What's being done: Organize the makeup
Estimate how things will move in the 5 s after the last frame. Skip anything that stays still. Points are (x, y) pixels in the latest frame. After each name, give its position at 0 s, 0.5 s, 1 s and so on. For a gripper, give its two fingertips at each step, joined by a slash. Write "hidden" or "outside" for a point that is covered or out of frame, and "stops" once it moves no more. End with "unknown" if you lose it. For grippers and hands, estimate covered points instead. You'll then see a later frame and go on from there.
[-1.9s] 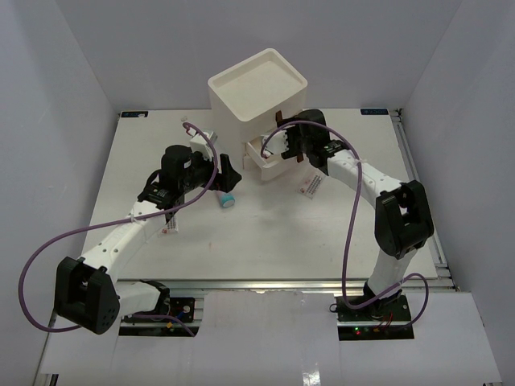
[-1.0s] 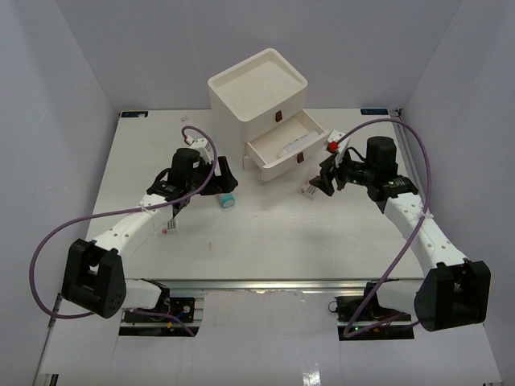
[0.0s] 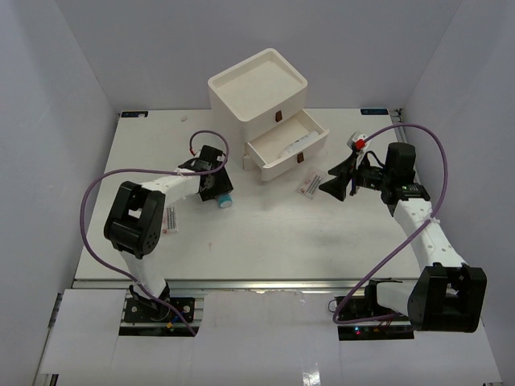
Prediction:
pink tube with blue cap: (221, 193) (213, 199) hidden hidden hidden hidden hidden hidden (272, 144) stops
robot's left gripper: (214, 196)/(229, 190) (208, 198)/(220, 195) (252, 153)/(263, 162) (277, 124)/(286, 135) (280, 122)/(293, 140) (283, 132)/(292, 144) (303, 167)/(304, 168) (299, 174)/(303, 178) (296, 160)/(312, 177) (296, 161)/(303, 167) (296, 158)/(303, 165)
robot's right gripper: (318, 186)/(327, 172) (323, 184)/(332, 170) (324, 184)/(333, 170) (327, 183)/(336, 170) (328, 183)/(337, 170) (330, 182)/(340, 169) (335, 180)/(346, 169) (339, 179)/(350, 168) stops

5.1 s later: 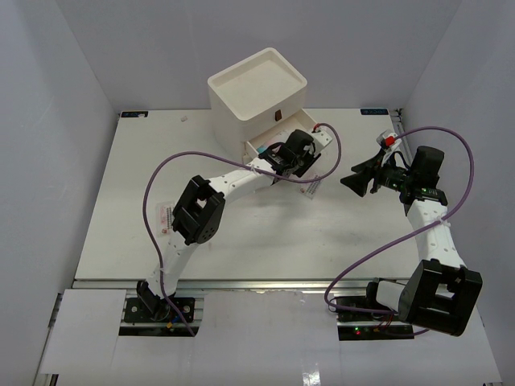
white drawer with brown pull tab: (284, 145) (276, 136) (267, 125) stops
white drawer with brown pull tab: (266, 139) hidden hidden hidden (266, 139) (266, 139) (266, 139) (266, 139) (270, 145) (282, 158) (282, 158)
robot's left gripper: (296, 158)/(303, 164) (293, 148)/(303, 157) (273, 129)/(289, 140) (275, 140)/(292, 152) (218, 167)/(241, 174) (202, 173)/(226, 178) (201, 171)/(224, 175) stops
robot's right gripper: (341, 179)/(351, 168) (341, 179)/(352, 168) (341, 179)/(352, 168) (339, 180)/(349, 169) (294, 176)/(308, 163) (275, 159)/(291, 151) (268, 152)/(282, 148) (275, 147)/(279, 146) (285, 155)/(285, 155) (296, 175)/(299, 173) (303, 169)/(313, 160)

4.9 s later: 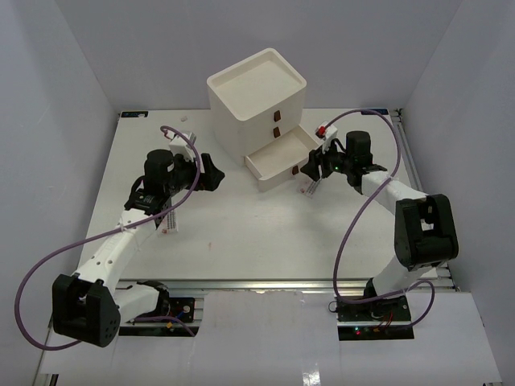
clear false eyelash pack: (311, 183) (311, 183) (312, 183) (313, 185) (318, 191) (312, 168) (295, 145) (285, 156) stops
robot's left gripper: (201, 170)/(223, 173) (200, 168)/(222, 172) (199, 168)/(222, 173) (199, 169)/(221, 173) (199, 169)/(221, 173) (199, 169)/(221, 173) (198, 169)/(221, 172) (198, 169)/(220, 172) (185, 194)/(207, 186) (152, 215)/(173, 200) (153, 213)/(176, 203)
robot's right gripper: (301, 169)/(310, 161) (314, 162)/(333, 150) (308, 175)/(330, 177) (302, 175)/(325, 178) (310, 181)/(329, 182) (303, 160)/(320, 155) (288, 132)/(305, 136) (291, 137)/(311, 144) (295, 175)/(306, 157) (314, 184)/(321, 166) (313, 186)/(319, 167)

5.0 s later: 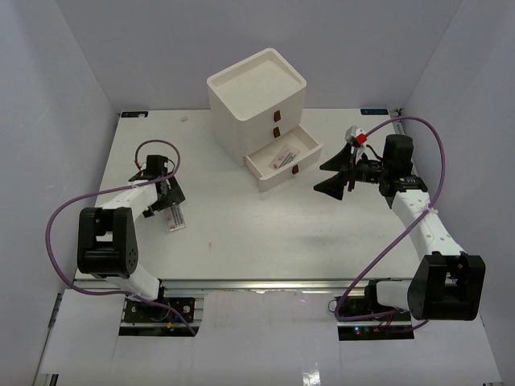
clear false eyelash pack: (174, 216) (181, 220) (181, 220) (181, 220) (191, 224) (240, 190) hidden hidden hidden hidden (272, 156)
robot's left gripper: (154, 213)/(177, 203) (166, 213)/(189, 205) (166, 217)/(187, 205) (167, 218)/(186, 208) (182, 220)/(199, 210) (243, 168)/(259, 174) (275, 139)/(289, 153) (280, 142)/(292, 157) (284, 137)/(301, 157) (300, 171)/(306, 178) (294, 188)/(298, 192)
robot's right gripper: (313, 186)/(319, 167) (313, 186)/(319, 167) (313, 187)/(319, 167) (313, 187)/(319, 168) (313, 187)/(319, 168) (319, 184)/(325, 165) (324, 182)/(331, 165) (326, 182)/(333, 165) (329, 181)/(337, 164) (335, 181)/(345, 164) (337, 181)/(347, 164)

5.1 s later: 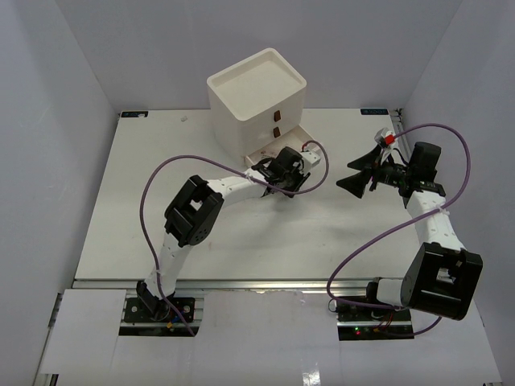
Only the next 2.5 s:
white drawer with brown pull tab: (279, 155) (264, 139) stops
robot's left gripper: (292, 185)/(297, 190) (268, 156)/(287, 169) (264, 155)/(283, 167) (257, 153)/(275, 166) (197, 178)/(219, 188) (193, 179)/(216, 188)
robot's right gripper: (337, 181)/(347, 164) (336, 181)/(347, 165) (336, 181)/(347, 166) (340, 182)/(354, 168) (359, 180)/(382, 167) (358, 199)/(382, 192)

